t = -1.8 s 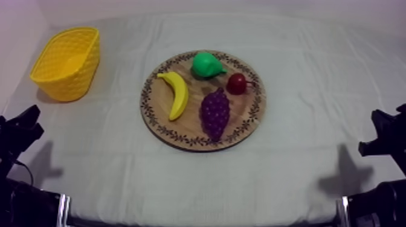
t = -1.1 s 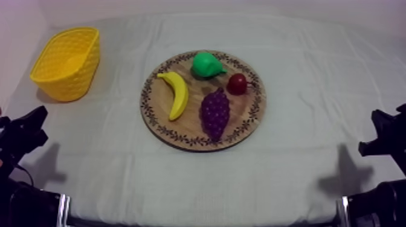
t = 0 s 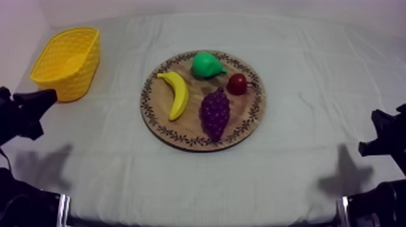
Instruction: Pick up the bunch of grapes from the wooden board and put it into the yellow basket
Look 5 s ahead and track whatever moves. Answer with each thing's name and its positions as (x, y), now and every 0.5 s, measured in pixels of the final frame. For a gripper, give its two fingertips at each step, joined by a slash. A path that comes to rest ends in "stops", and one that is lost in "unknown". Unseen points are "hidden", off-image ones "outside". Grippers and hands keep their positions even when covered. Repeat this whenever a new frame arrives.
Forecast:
robot's left gripper: (56, 101)/(56, 101) (64, 54)/(64, 54) (122, 35)/(122, 35) (197, 62)/(197, 62) (214, 62)/(215, 62) (198, 58)/(231, 64) (187, 62)/(240, 75) (188, 82)/(236, 95) (185, 93)/(228, 106) (192, 101)/(233, 115) (194, 105)/(228, 117)

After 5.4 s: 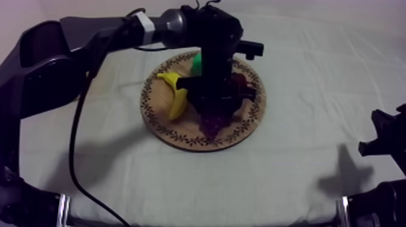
purple bunch of grapes: (214, 113) (206, 87) (198, 61) (153, 41) (99, 23) (68, 23) (59, 31) (64, 47) (66, 61) (65, 72) (65, 72)
robot's left gripper: (196, 105)/(225, 115) (198, 80)/(230, 89) (184, 54)/(218, 61) (139, 35)/(168, 38) (86, 28)/(112, 26) (50, 28)/(75, 23) (45, 34)/(69, 29) (54, 52)/(77, 48) (49, 56)/(82, 48) (42, 48)/(72, 40) (30, 40)/(53, 34)

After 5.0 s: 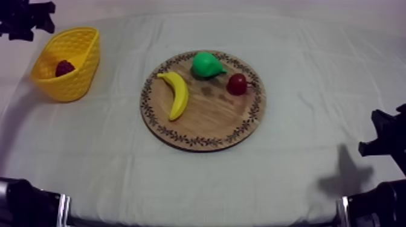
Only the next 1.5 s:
robot's left gripper: (30, 40)/(53, 34) (22, 49)/(32, 47) (31, 83)/(31, 83) (49, 120)/(49, 120)

